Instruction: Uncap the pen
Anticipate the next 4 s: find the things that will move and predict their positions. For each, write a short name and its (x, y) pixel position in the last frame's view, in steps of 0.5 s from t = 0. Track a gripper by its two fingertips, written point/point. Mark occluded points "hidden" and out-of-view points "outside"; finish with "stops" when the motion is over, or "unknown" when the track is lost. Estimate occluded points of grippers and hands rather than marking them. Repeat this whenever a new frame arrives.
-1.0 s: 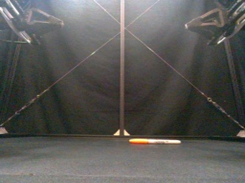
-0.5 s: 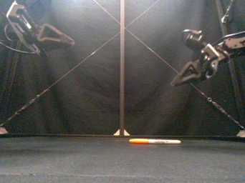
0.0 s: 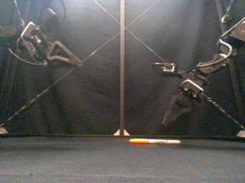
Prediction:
orange pen cap: (139, 141) (139, 141) (138, 141) (130, 120) (116, 85) (106, 64) (105, 65) (104, 68) (93, 65)
grey marker pen body: (158, 142) (158, 142) (158, 141) (149, 122) (134, 90) (125, 71) (124, 72) stops
robot's left gripper: (74, 63)/(72, 59) (75, 66)/(70, 56) (76, 64)/(71, 55) (78, 61)/(75, 51) (90, 64)/(89, 53) (98, 65)/(98, 54) (100, 68)/(101, 57) (100, 67)/(101, 60) (92, 64)/(92, 58)
robot's right gripper: (164, 114)/(162, 115) (164, 129)/(163, 129) (168, 134)/(167, 134) (149, 88)/(149, 89) (140, 66)/(139, 69) (138, 68)/(136, 70) (136, 68)/(135, 70) (136, 68)/(135, 70) (136, 66)/(135, 68)

